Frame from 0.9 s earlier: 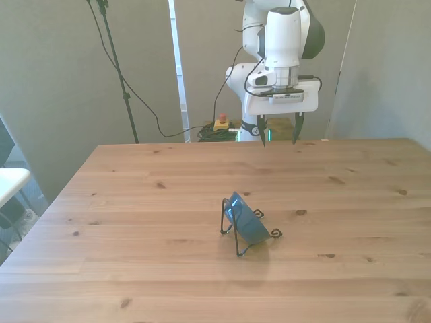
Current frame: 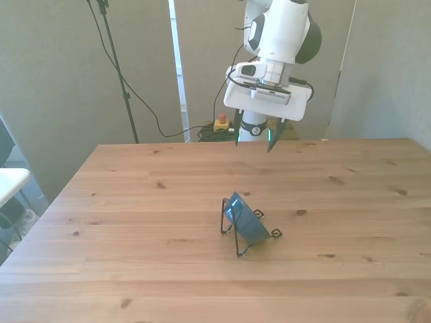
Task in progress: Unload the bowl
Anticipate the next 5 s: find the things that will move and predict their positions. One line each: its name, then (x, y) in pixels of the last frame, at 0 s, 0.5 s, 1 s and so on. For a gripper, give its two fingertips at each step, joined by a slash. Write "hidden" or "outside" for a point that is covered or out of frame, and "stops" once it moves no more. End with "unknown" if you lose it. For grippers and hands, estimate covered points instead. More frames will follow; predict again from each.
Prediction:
blue bowl: (246, 219) (246, 219) (246, 219) (246, 219) (246, 219) (246, 219) (246, 219) (247, 219) (250, 216) (252, 213) (262, 212)
gripper: (238, 144)/(267, 149) (223, 162)/(255, 172) (221, 181)/(255, 193) (229, 192)/(262, 205) (228, 193)/(261, 207) (229, 196)/(262, 211) (234, 197)/(267, 212) (234, 198)/(262, 211) (238, 199)/(253, 206) (242, 195)/(243, 196) (243, 186)/(243, 186)

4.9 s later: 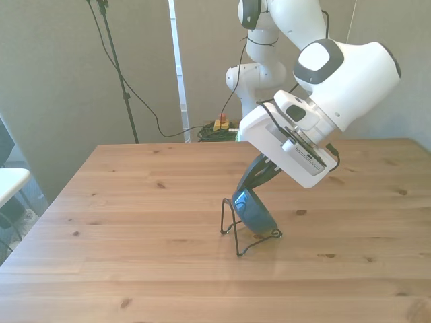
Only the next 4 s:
blue bowl: (255, 211) (289, 214) (329, 210) (348, 186) (347, 171) (338, 172) (328, 178) (324, 182) (323, 185)
gripper: (242, 189)/(242, 189) (264, 179)/(264, 179) (315, 194)/(315, 194) (331, 164)/(331, 164) (326, 159)/(326, 159) (315, 164)/(315, 164) (304, 172)/(304, 172) (299, 177)/(299, 177) (294, 179)/(303, 177)

